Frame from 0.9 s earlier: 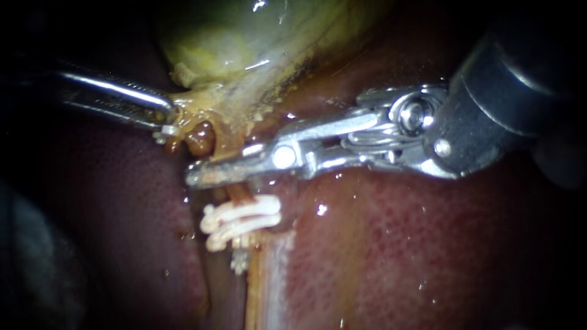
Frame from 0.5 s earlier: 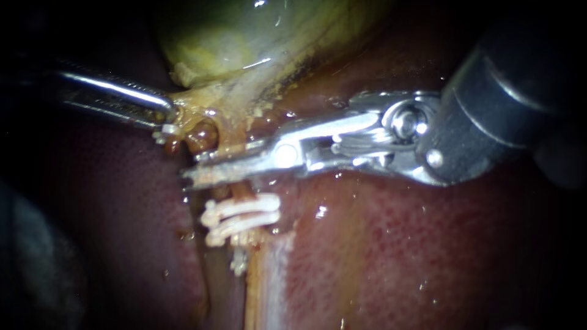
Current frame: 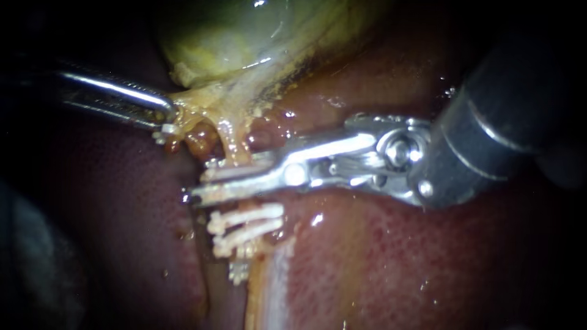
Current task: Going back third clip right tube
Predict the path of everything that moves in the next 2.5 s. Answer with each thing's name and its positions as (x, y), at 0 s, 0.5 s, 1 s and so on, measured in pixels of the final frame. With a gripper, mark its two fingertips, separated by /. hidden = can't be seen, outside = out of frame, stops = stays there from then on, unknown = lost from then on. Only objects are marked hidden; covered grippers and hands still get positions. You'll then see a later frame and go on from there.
white surgical clip: (231, 179) (242, 171) (242, 172) (242, 173) (260, 184) (277, 192)
green gallbladder: (266, 44) (266, 44) (266, 44) (266, 44) (273, 51) (280, 60)
left gripper: (175, 108)/(169, 123) (176, 108)/(170, 123) (175, 108)/(169, 123) (174, 109)/(168, 124) (200, 124)/(194, 138) (227, 144)/(220, 158)
right gripper: (202, 174)/(194, 196) (239, 146)/(227, 189) (293, 142)/(290, 201) (362, 152)/(367, 216) (368, 152)/(371, 216) (366, 153)/(371, 218)

